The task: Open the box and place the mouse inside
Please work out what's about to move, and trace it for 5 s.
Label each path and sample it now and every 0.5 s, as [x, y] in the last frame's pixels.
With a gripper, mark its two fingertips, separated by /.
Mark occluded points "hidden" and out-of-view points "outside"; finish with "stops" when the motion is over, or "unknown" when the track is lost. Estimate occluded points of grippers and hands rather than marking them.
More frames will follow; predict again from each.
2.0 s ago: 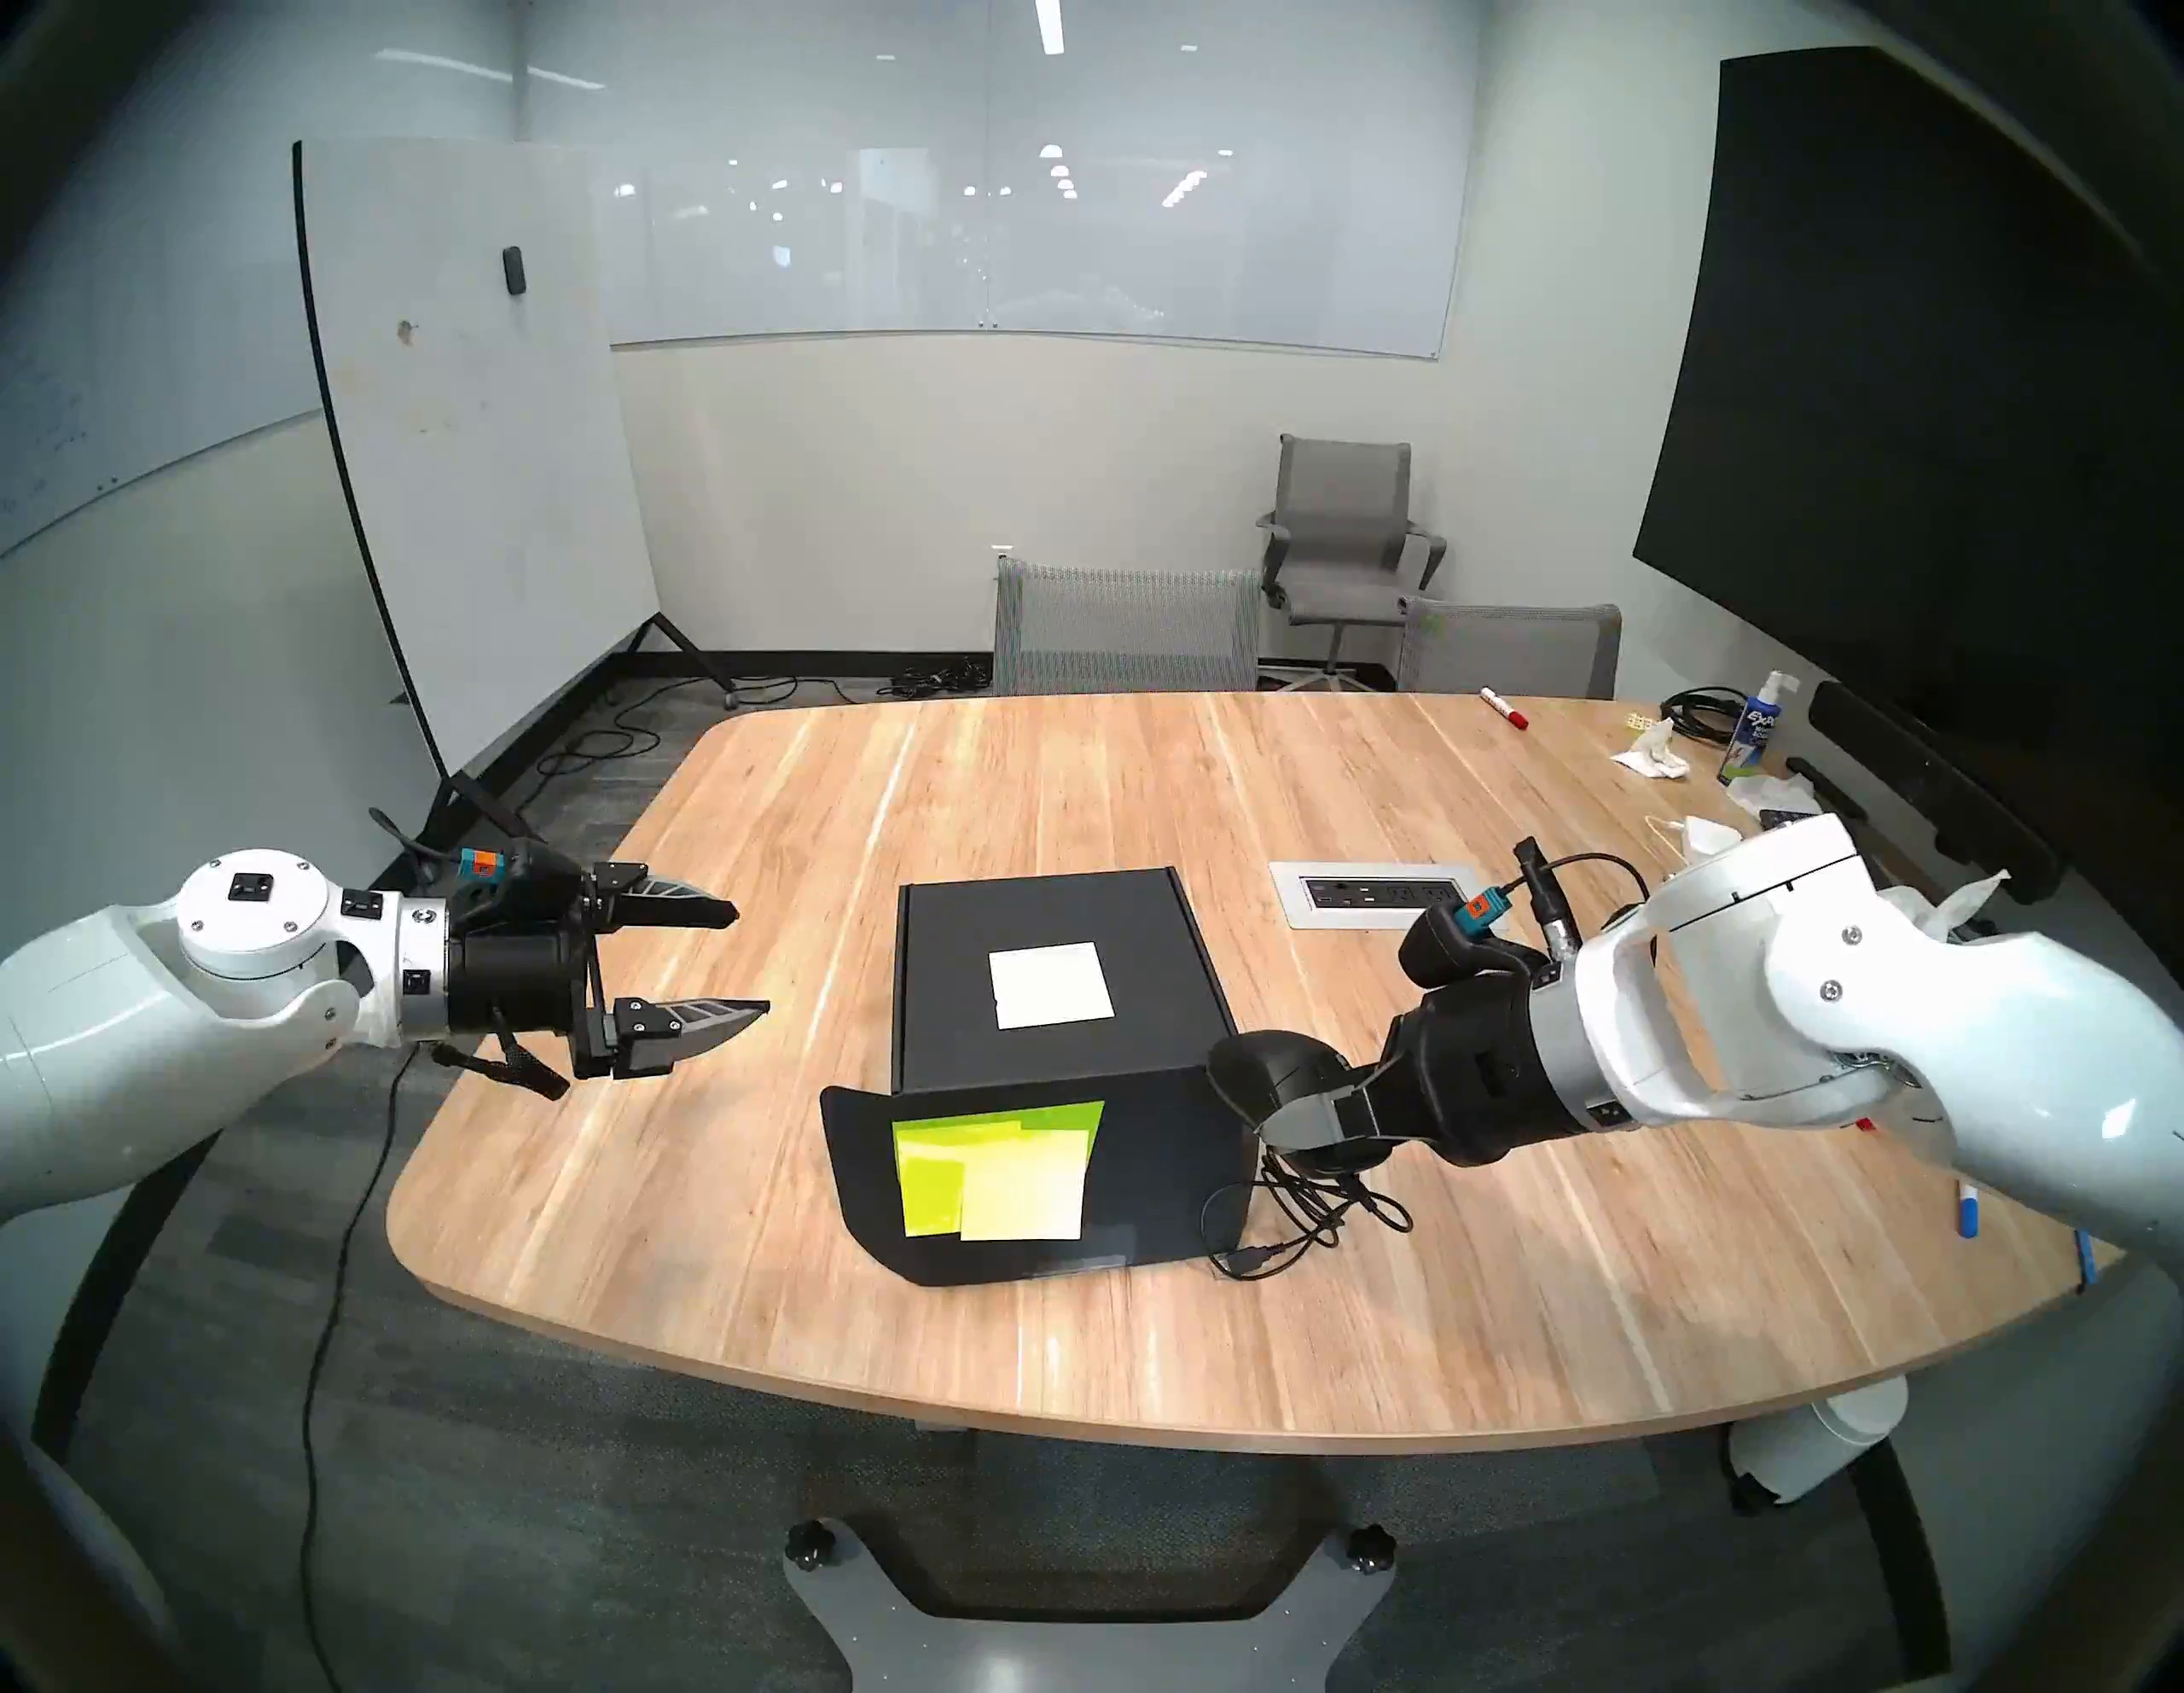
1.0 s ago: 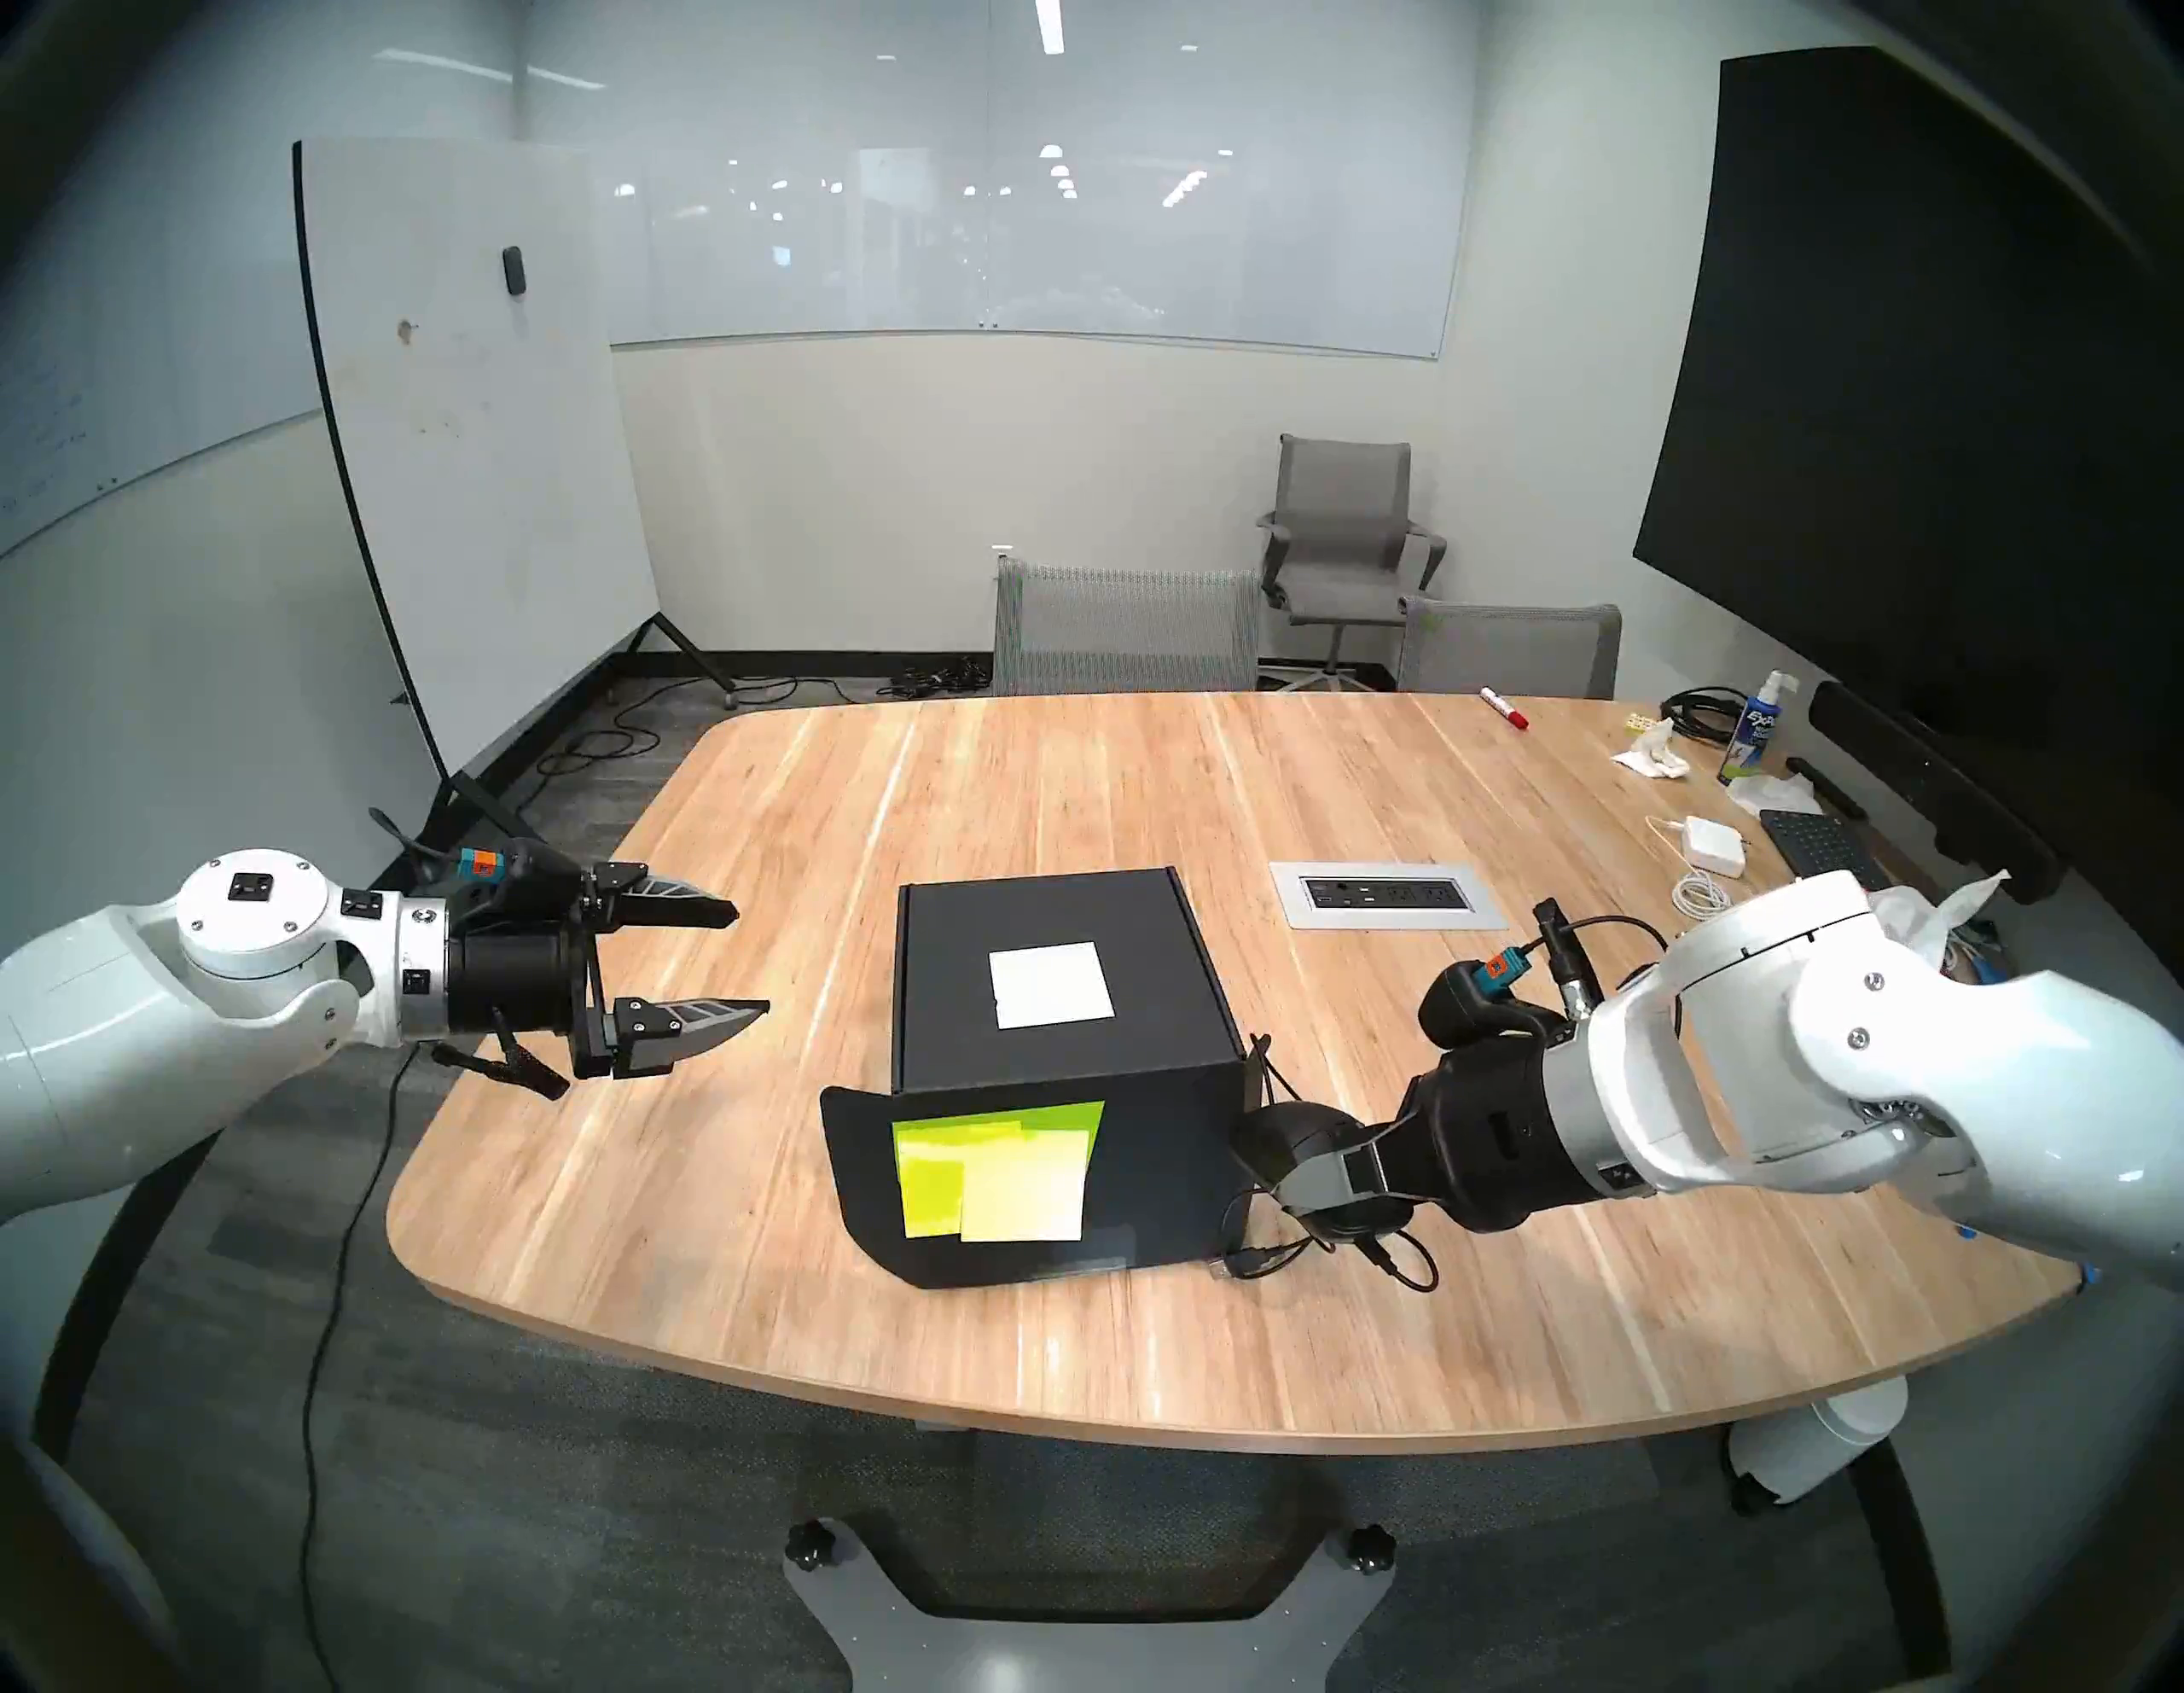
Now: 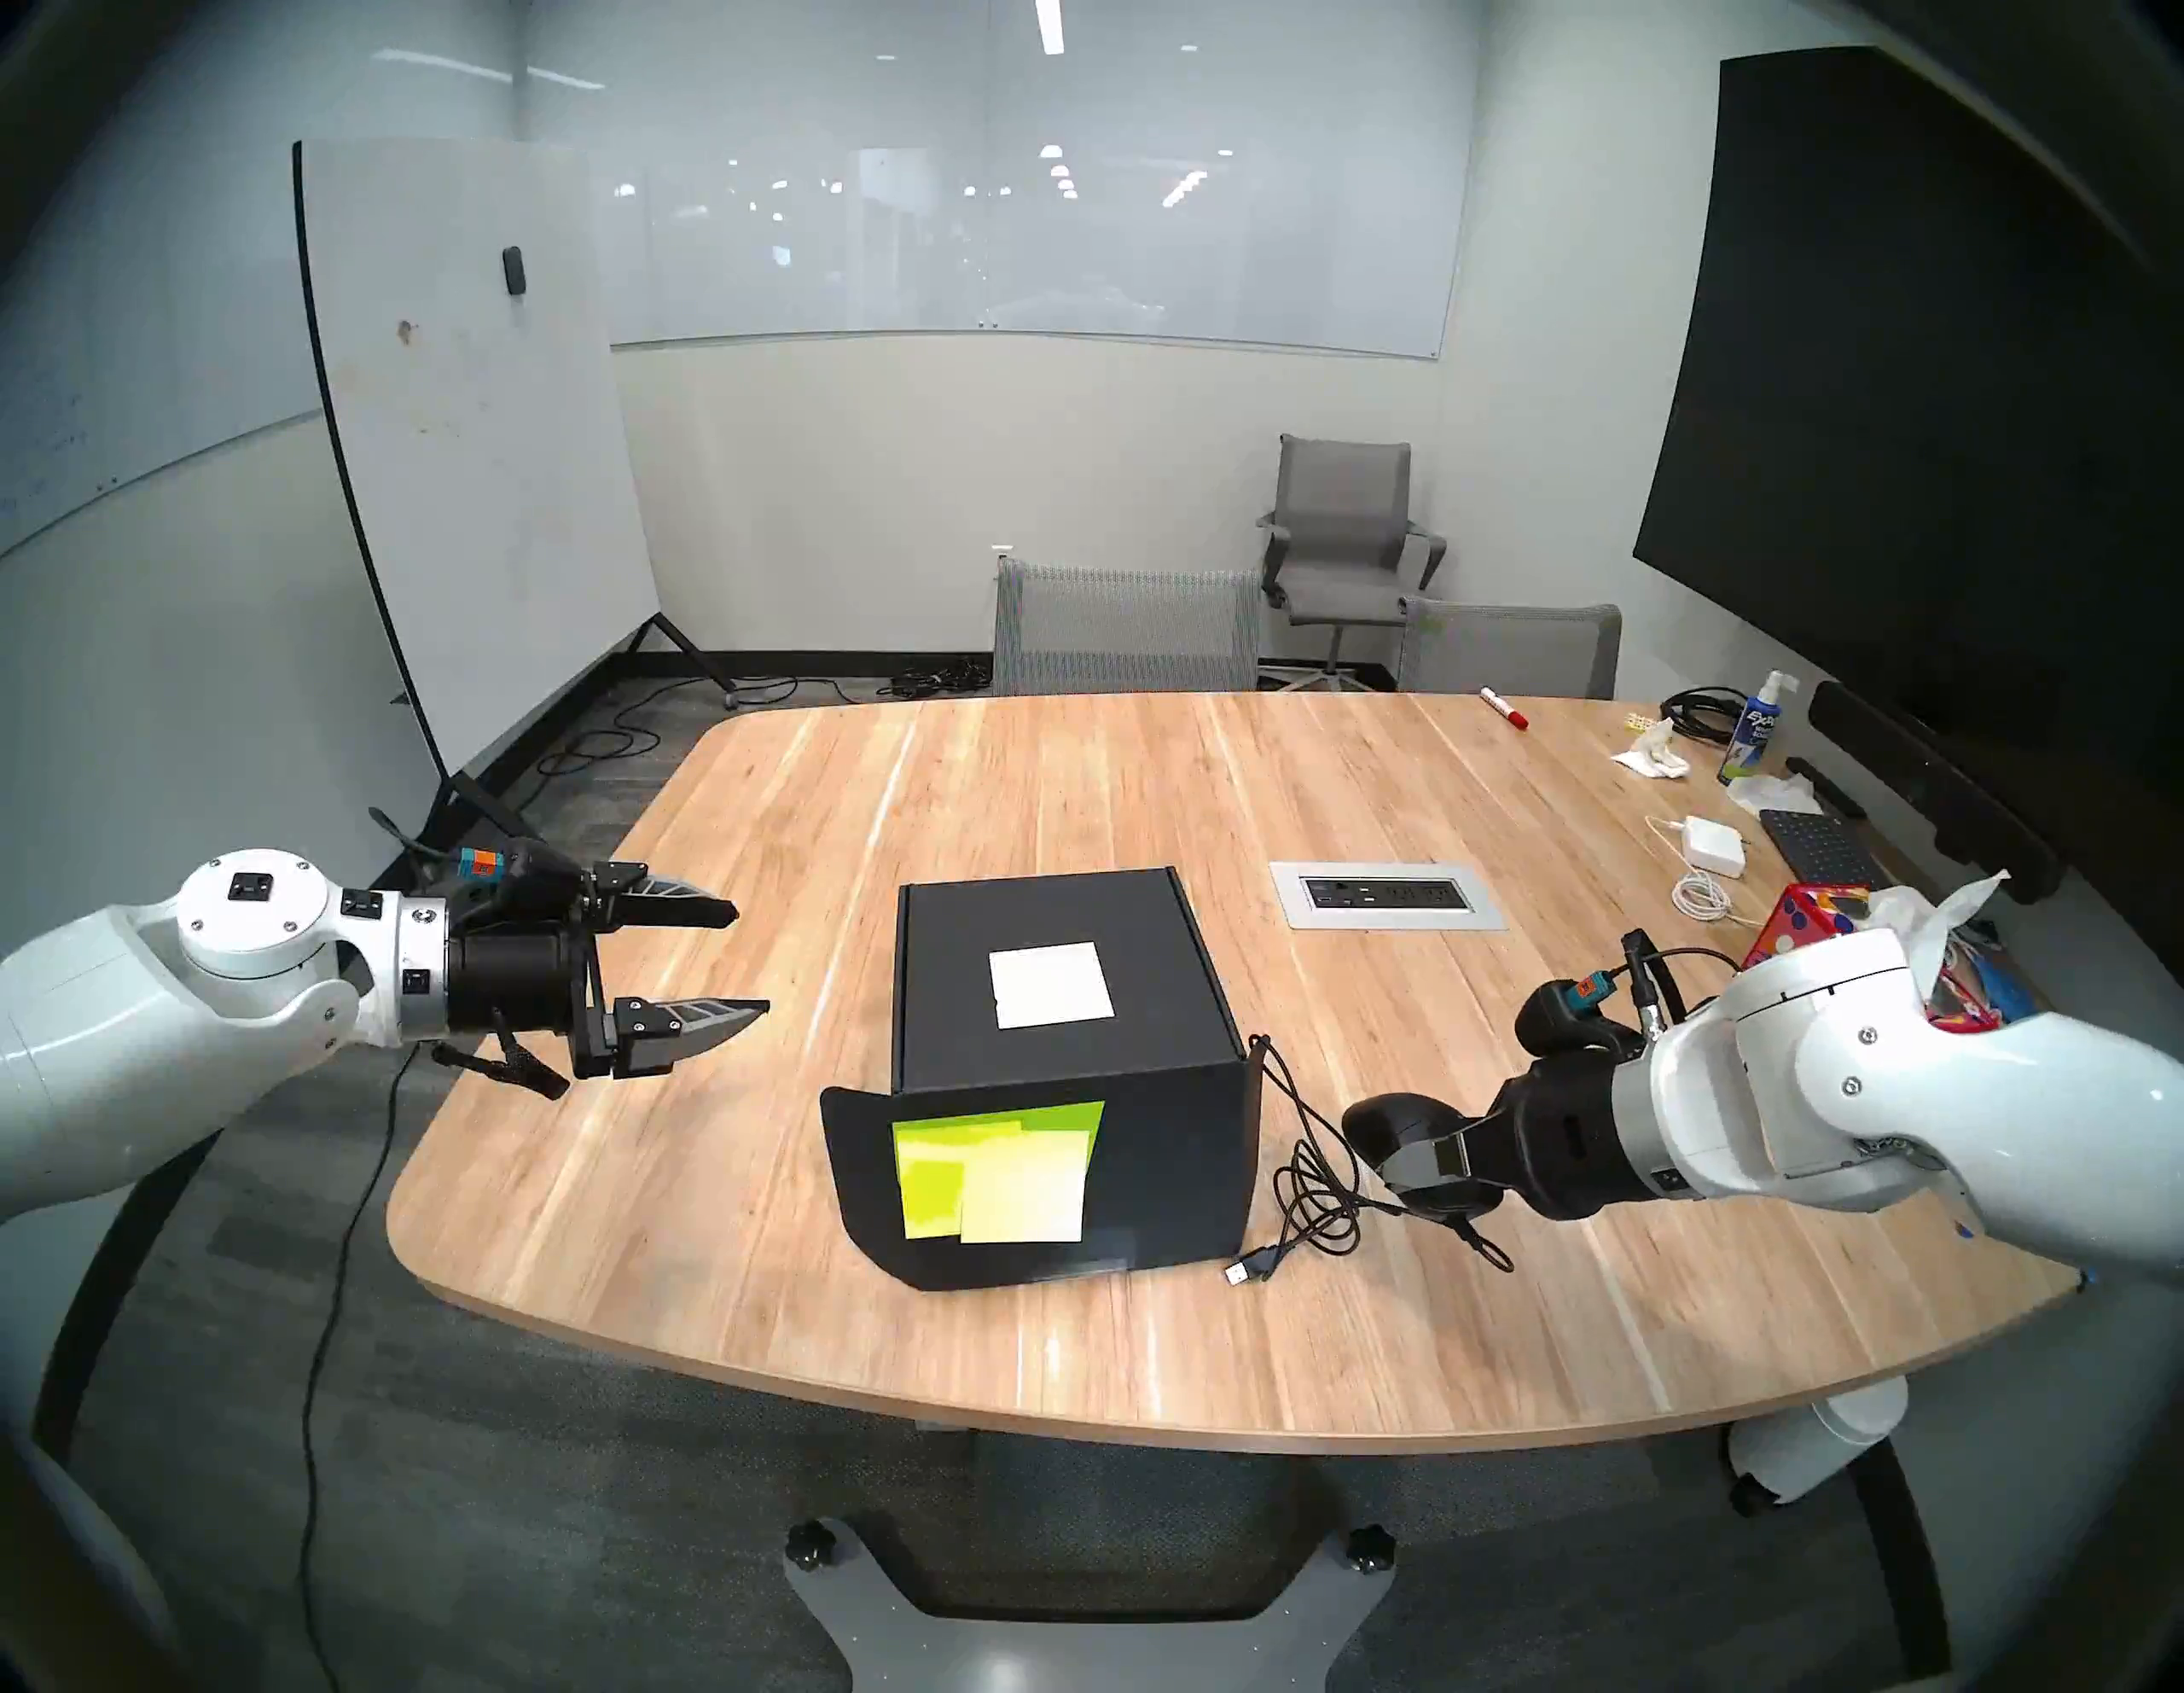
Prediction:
black wired mouse: [1420, 1150] [1464, 1099] [1433, 1062] [1392, 1058] [1352, 1054] [1324, 1051] stops
robot's right gripper: [1439, 1169]/[1395, 1174] [1484, 1119]/[1445, 1125] [1456, 1075]/[1421, 1082] [1418, 1058]/[1384, 1067] [1378, 1042]/[1345, 1052] [1353, 1027]/[1291, 1049] [1360, 1019]/[1295, 1045] [1383, 952]/[1315, 986] [1348, 894]/[1279, 927] [1253, 926]/[1251, 927] [1235, 925]/[1233, 926]

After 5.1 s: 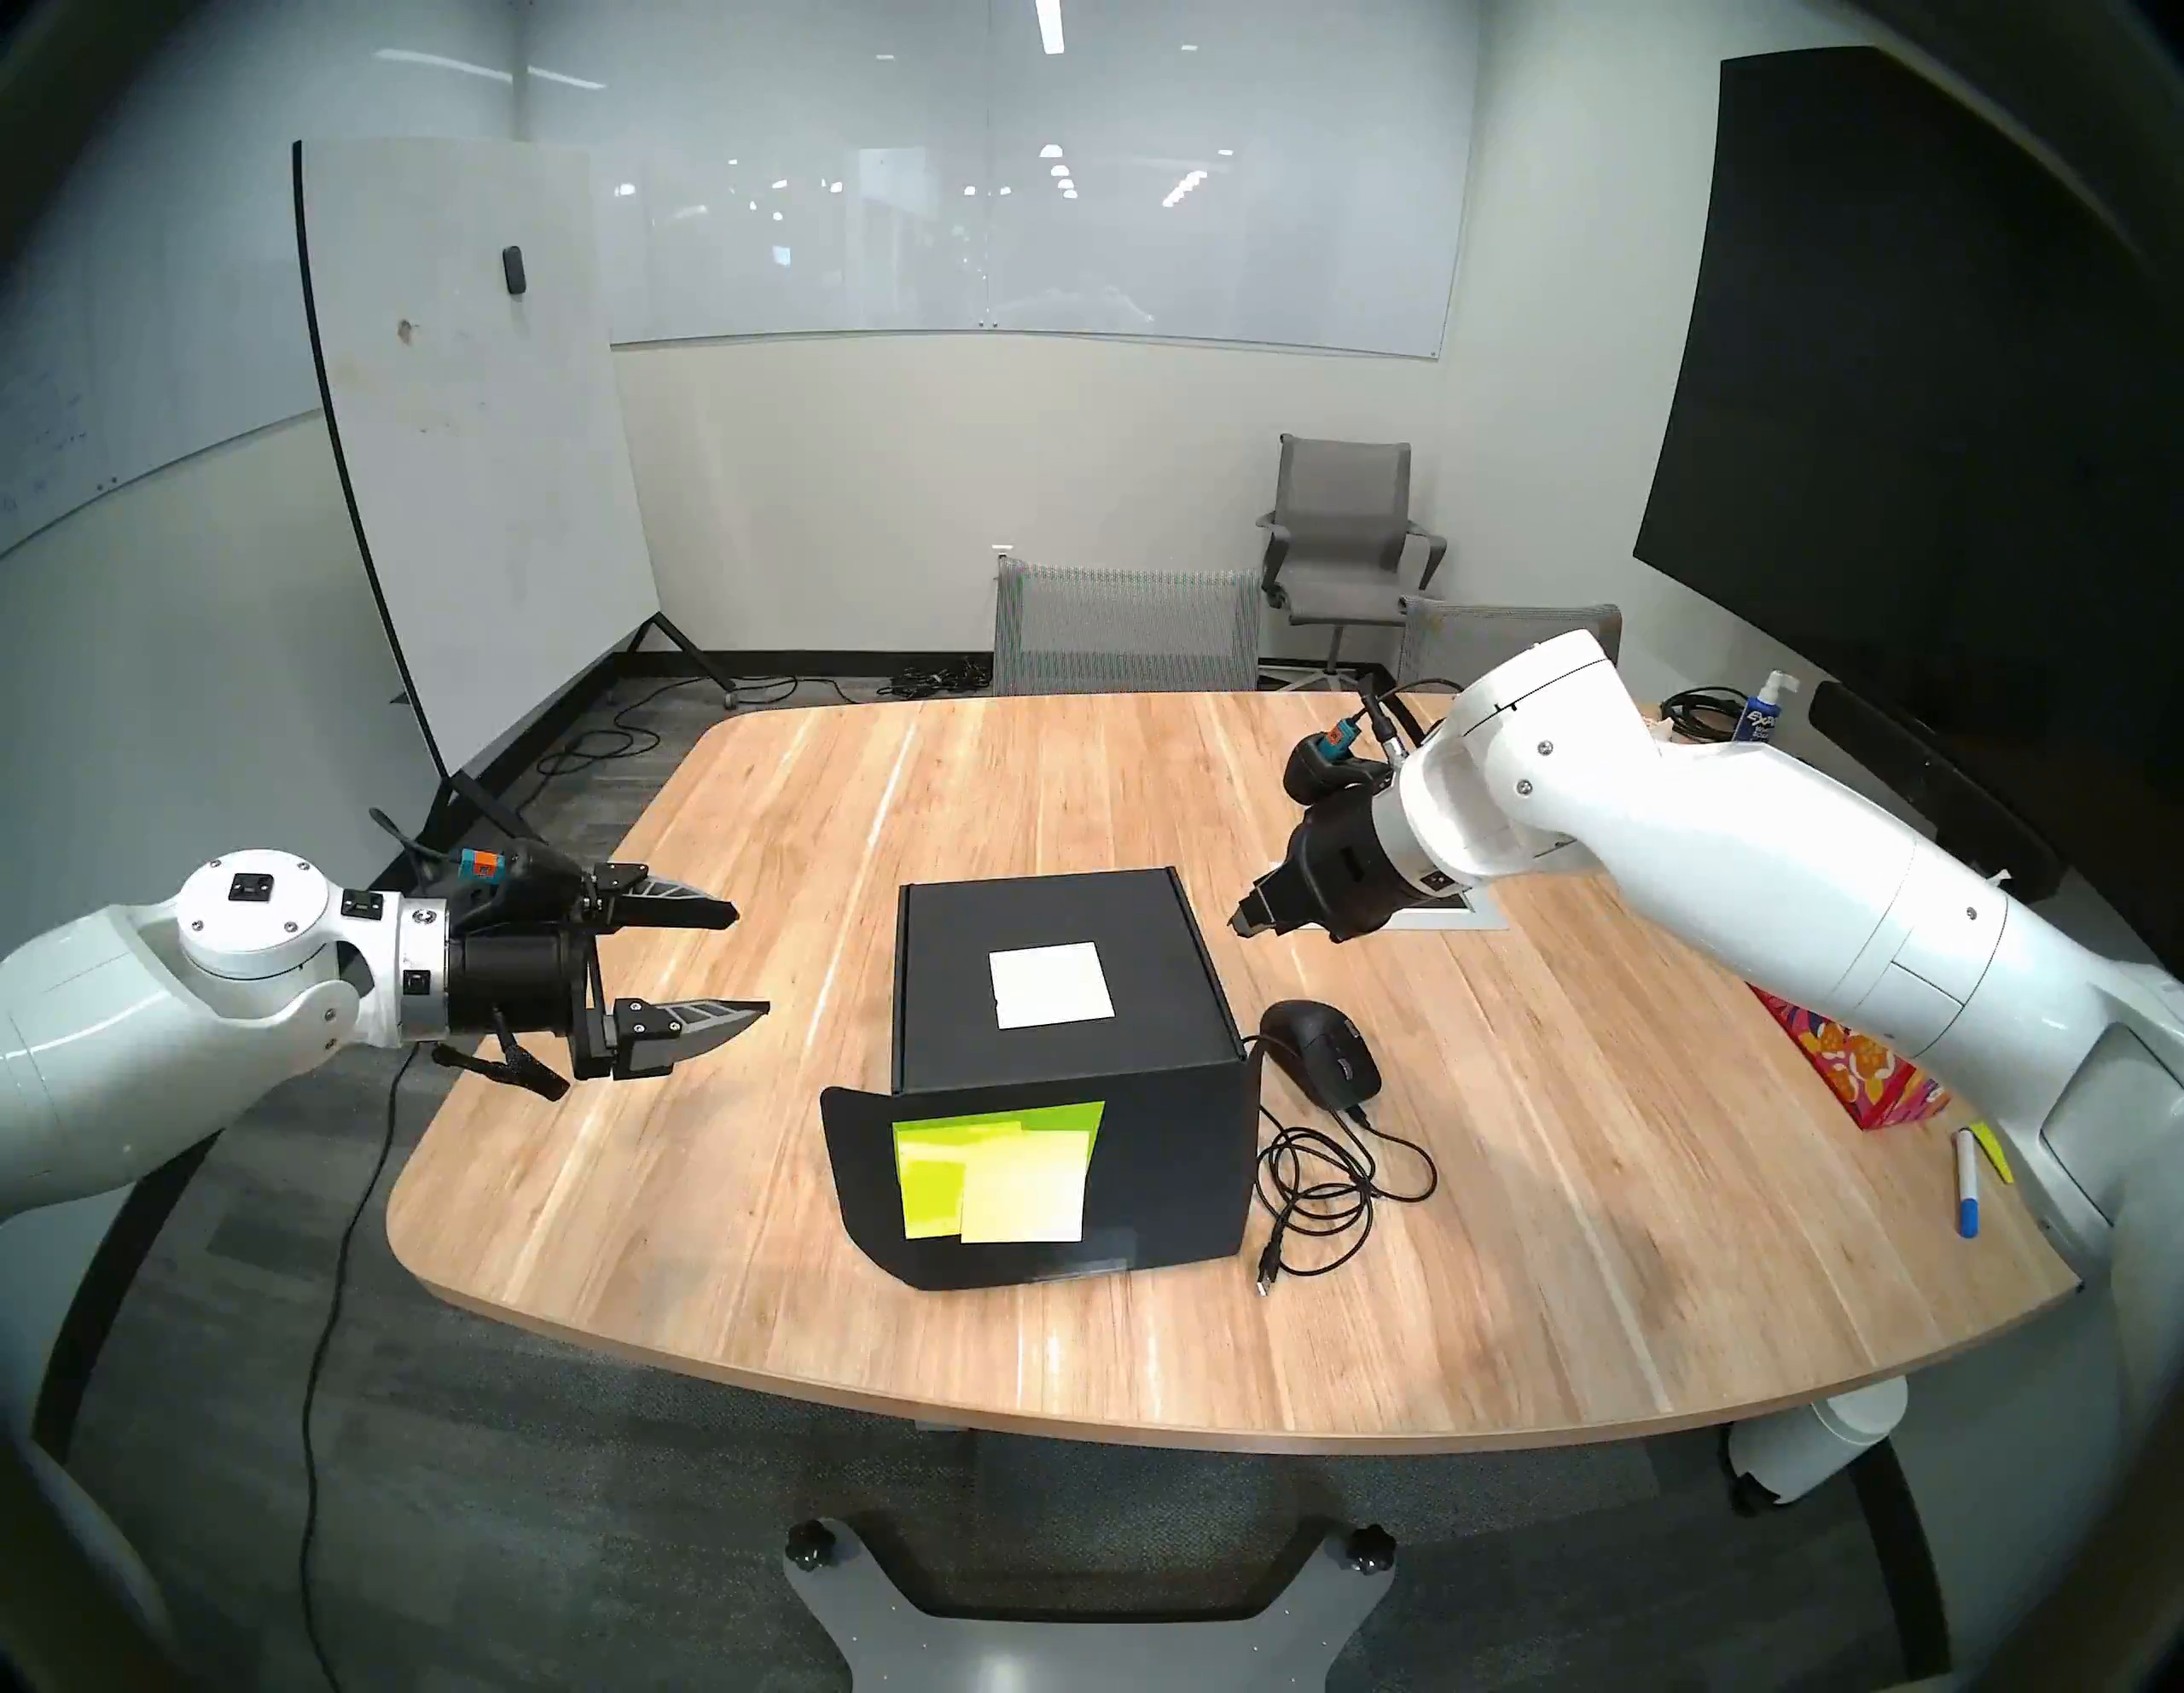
robot's right gripper: [1239, 926]/[1236, 927] [1241, 930]/[1238, 931] [1242, 935]/[1239, 936] [1239, 961]/[1236, 962] [1247, 979]/[1243, 980] [1256, 978]/[1252, 979] [1245, 1011]/[1242, 1013] [1249, 1061]/[1245, 1063] [1276, 1089]/[1271, 1091] [1304, 1087]/[1300, 1088] [1309, 1083]/[1305, 1084]

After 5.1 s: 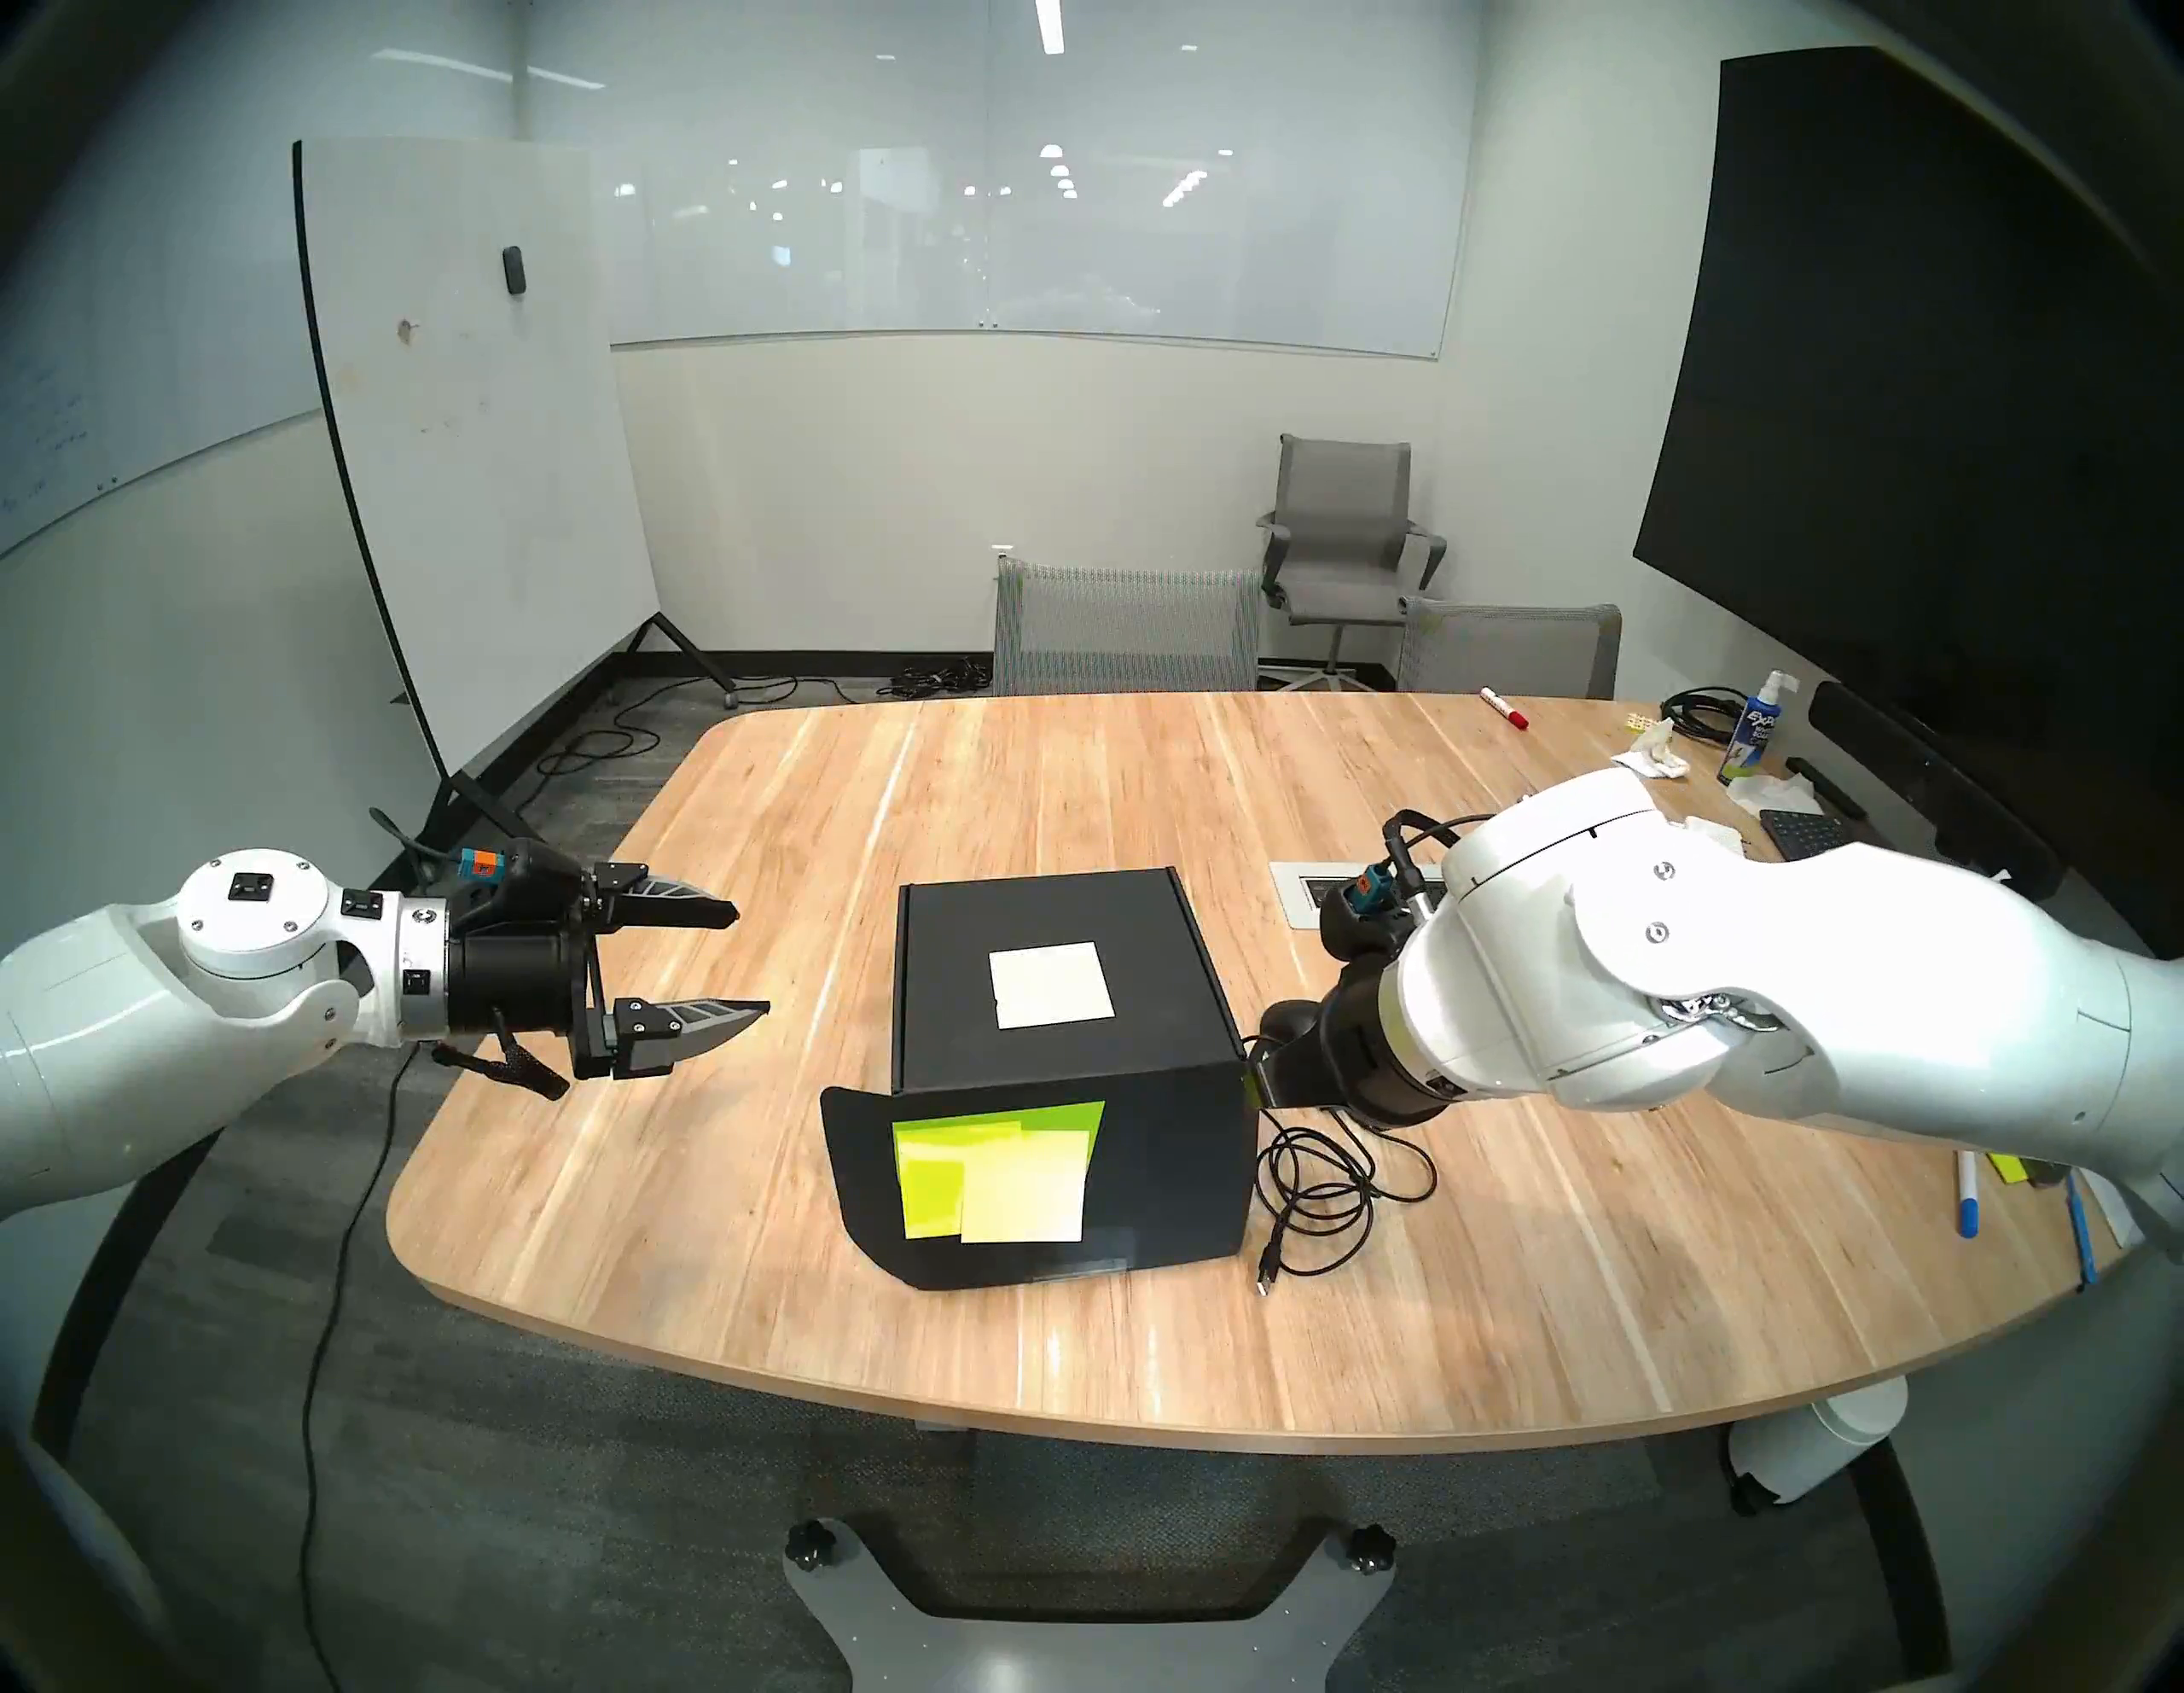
robot's right gripper: [1308, 1085]/[1304, 1086] [1298, 1081]/[1295, 1083] [1297, 1070]/[1294, 1071] [1298, 1079]/[1295, 1080] [1335, 1120]/[1331, 1121] [1366, 1123]/[1363, 1125] [1341, 1099]/[1337, 1100] [1330, 1081]/[1326, 1083] [1301, 1053]/[1298, 1055] stops

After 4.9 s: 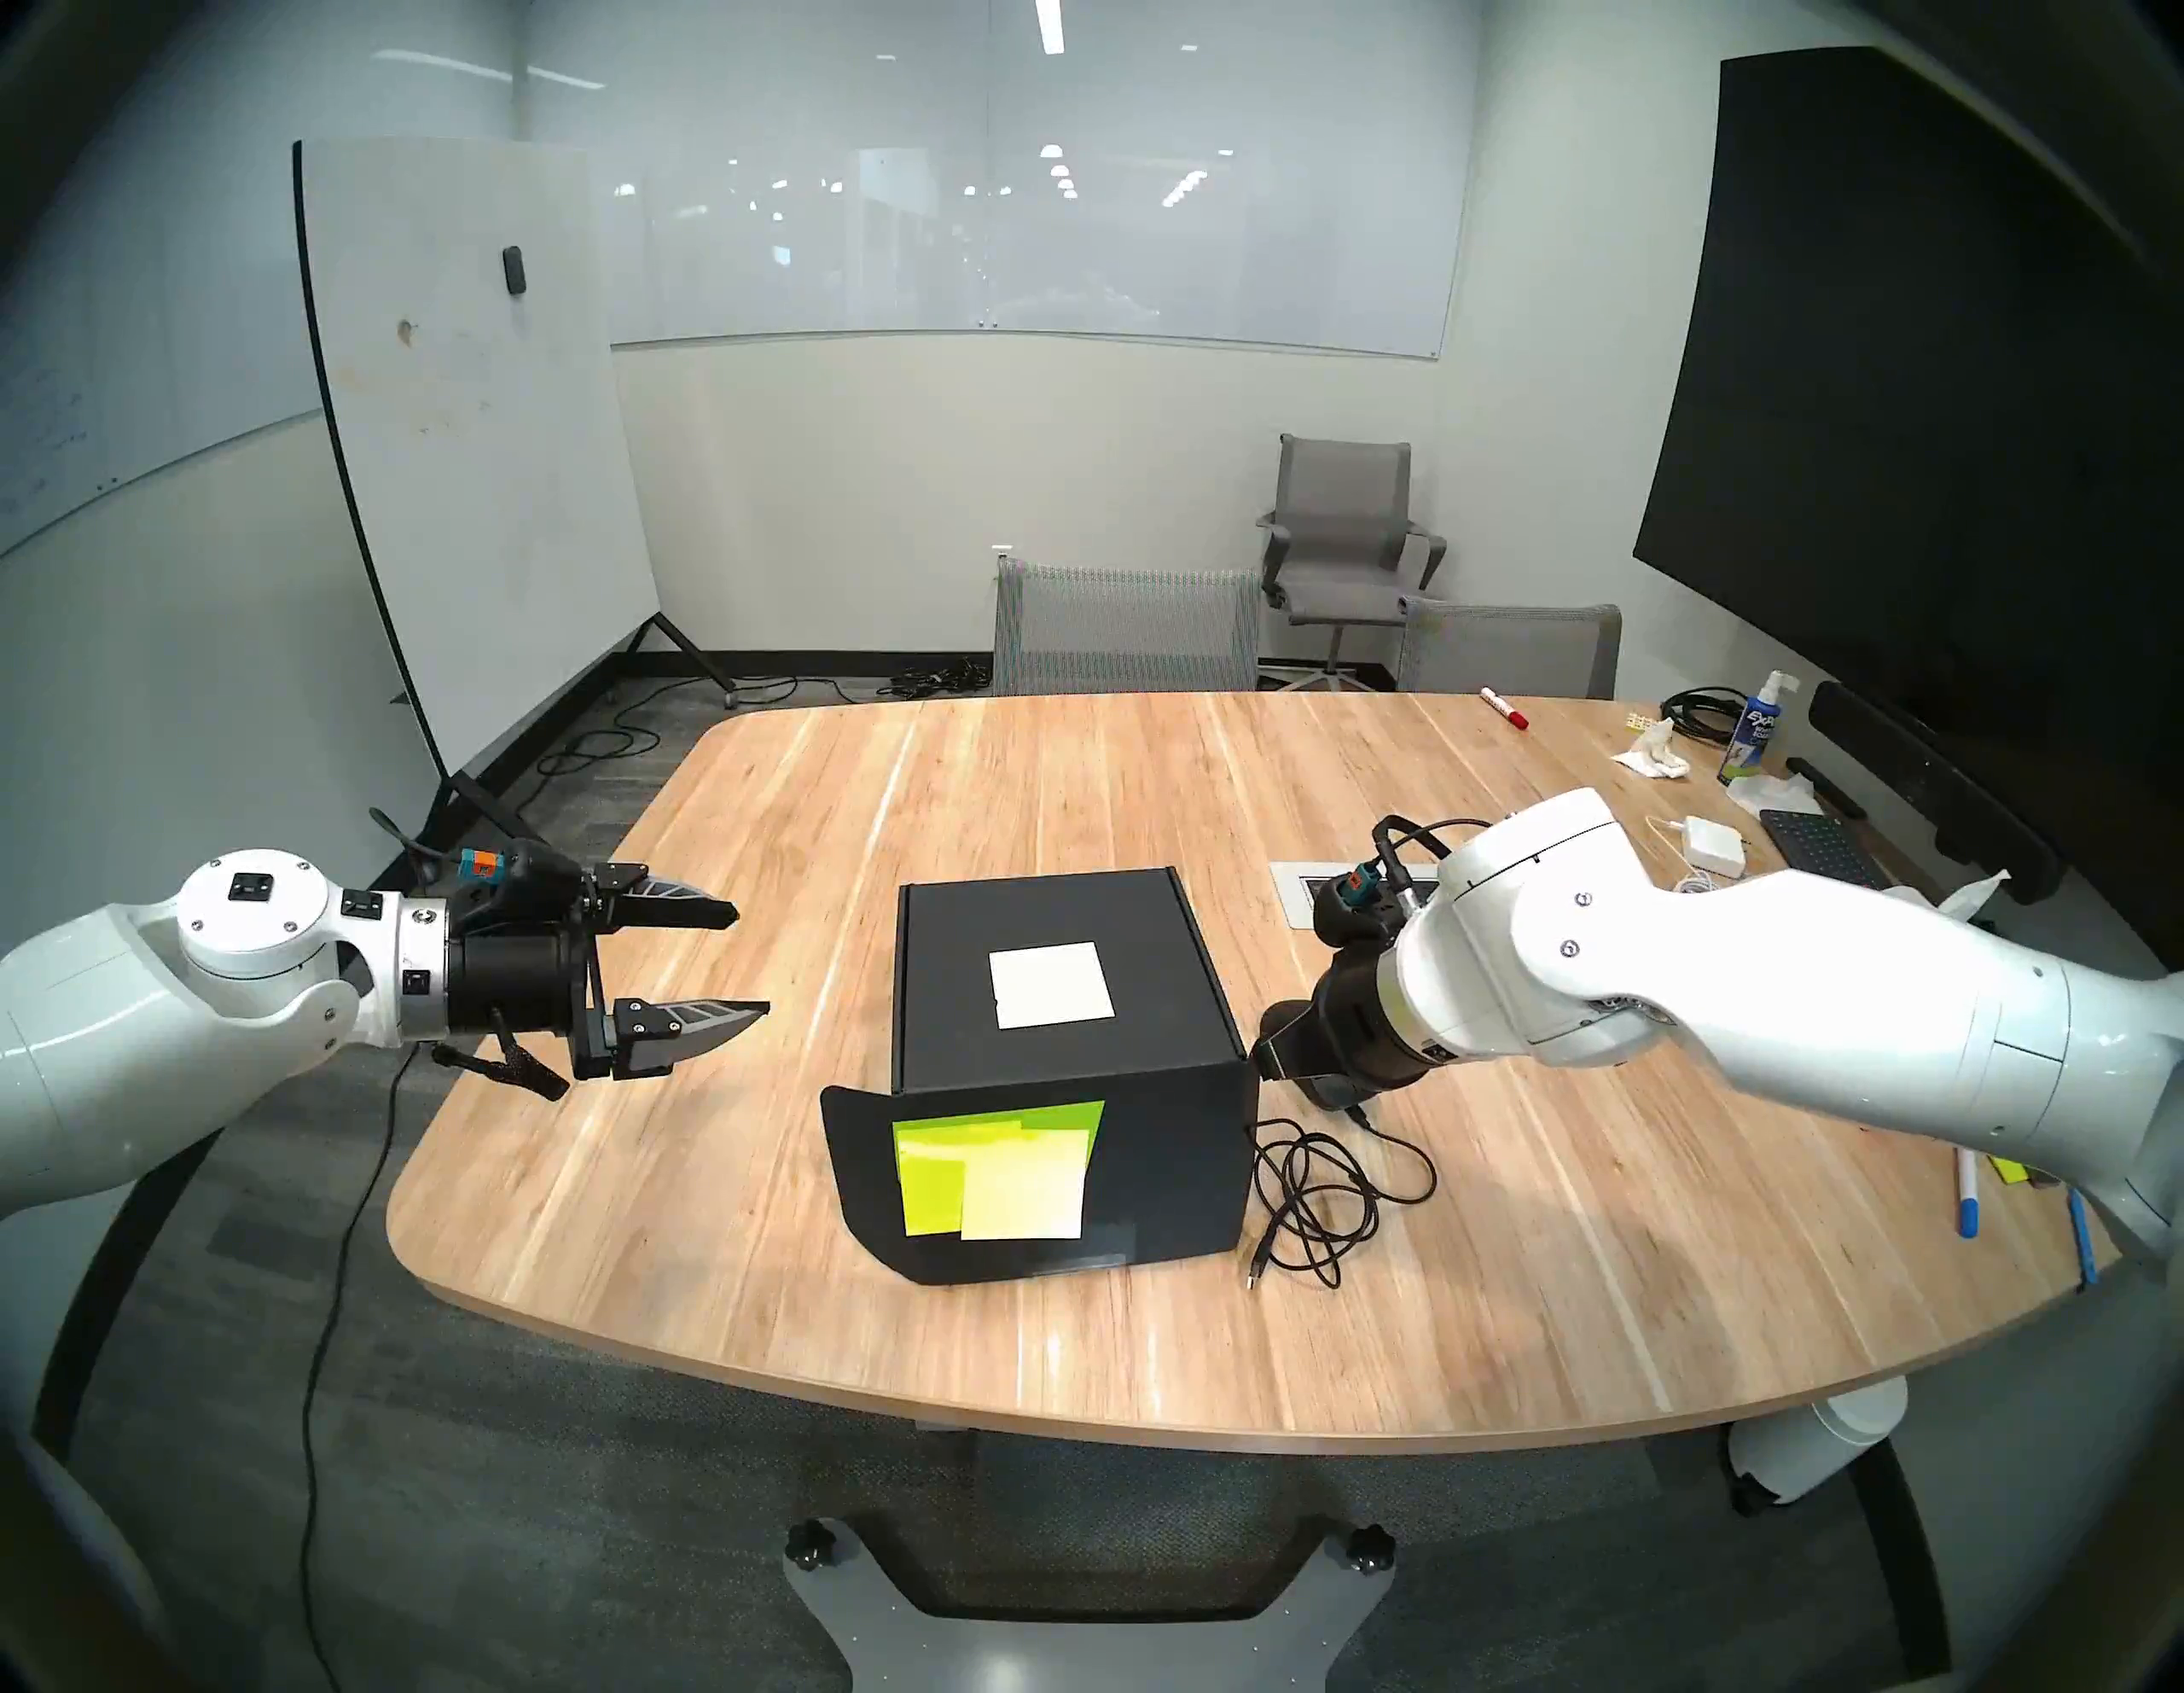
robot's right gripper: [1297, 1058]/[1294, 1059] [1320, 1051]/[1317, 1053] [1290, 1044]/[1286, 1046] [1275, 1060]/[1271, 1062] [1279, 1078]/[1274, 1080] [1365, 1074]/[1238, 1126] [1352, 1086]/[1221, 1137] [1339, 1080]/[1208, 1133] [1337, 1070]/[1204, 1123] [1329, 1071]/[1196, 1128] [1316, 1144]/[1183, 1208]

